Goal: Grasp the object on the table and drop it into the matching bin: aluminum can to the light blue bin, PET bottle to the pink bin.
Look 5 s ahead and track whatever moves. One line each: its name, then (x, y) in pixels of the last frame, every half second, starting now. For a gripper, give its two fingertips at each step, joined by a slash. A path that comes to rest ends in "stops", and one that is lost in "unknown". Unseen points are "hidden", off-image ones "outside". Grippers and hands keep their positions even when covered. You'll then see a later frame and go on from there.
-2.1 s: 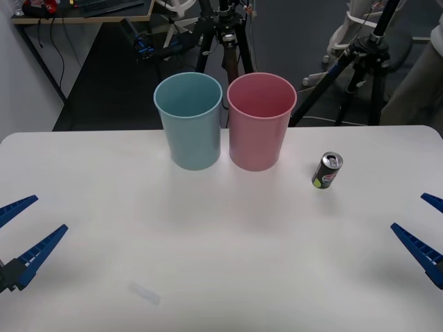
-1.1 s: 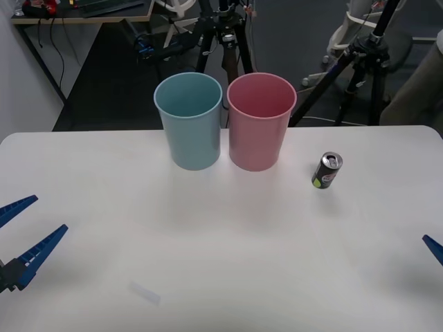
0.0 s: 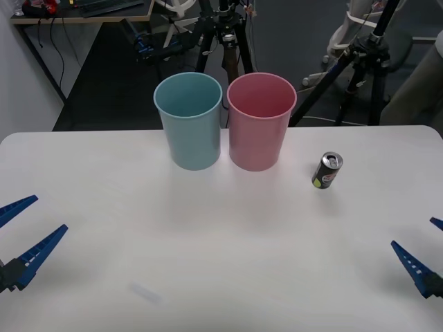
robot's right gripper: (398, 243)/(434, 221) (368, 222)/(404, 204) (347, 203)/(382, 187) (330, 191)/(365, 178) (318, 184)/(352, 172) (311, 174)/(344, 163) (308, 166)/(341, 156) (304, 164)/(337, 154) (310, 162)/(329, 156) (319, 159)/(321, 159) (322, 151)/(325, 150)

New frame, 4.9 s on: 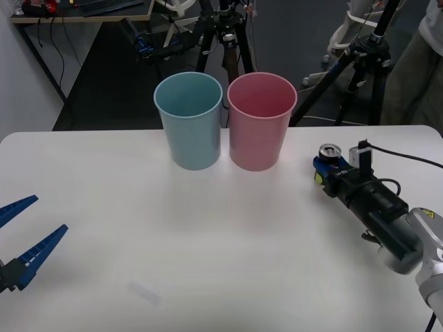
black Pepsi can: (327, 165) (345, 159) (363, 152) (381, 146) (330, 127) (273, 97) (240, 78) (217, 65) (195, 52) (186, 53) (190, 95)
robot's right gripper: (320, 155)/(322, 154) (337, 142)/(339, 141) (354, 137)/(356, 136) (374, 133)/(377, 131) (317, 115)/(319, 112) (252, 82)/(254, 80) (212, 55)/(216, 53) (187, 42)/(190, 41) (183, 39)/(186, 38) (179, 40)/(182, 39) (159, 49)/(191, 37)

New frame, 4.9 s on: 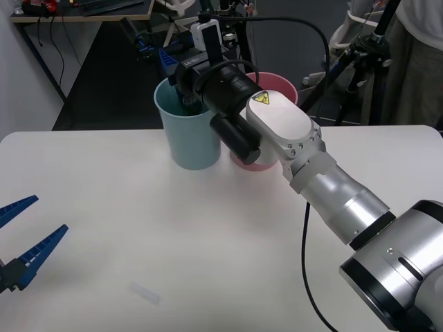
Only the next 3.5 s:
robot's right gripper: (162, 48)/(189, 38) (154, 52)/(195, 36) (161, 50)/(203, 33) (200, 77)/(240, 53) (267, 107)/(304, 79) (340, 151)/(375, 128) (393, 184)/(427, 163) (432, 217)/outside

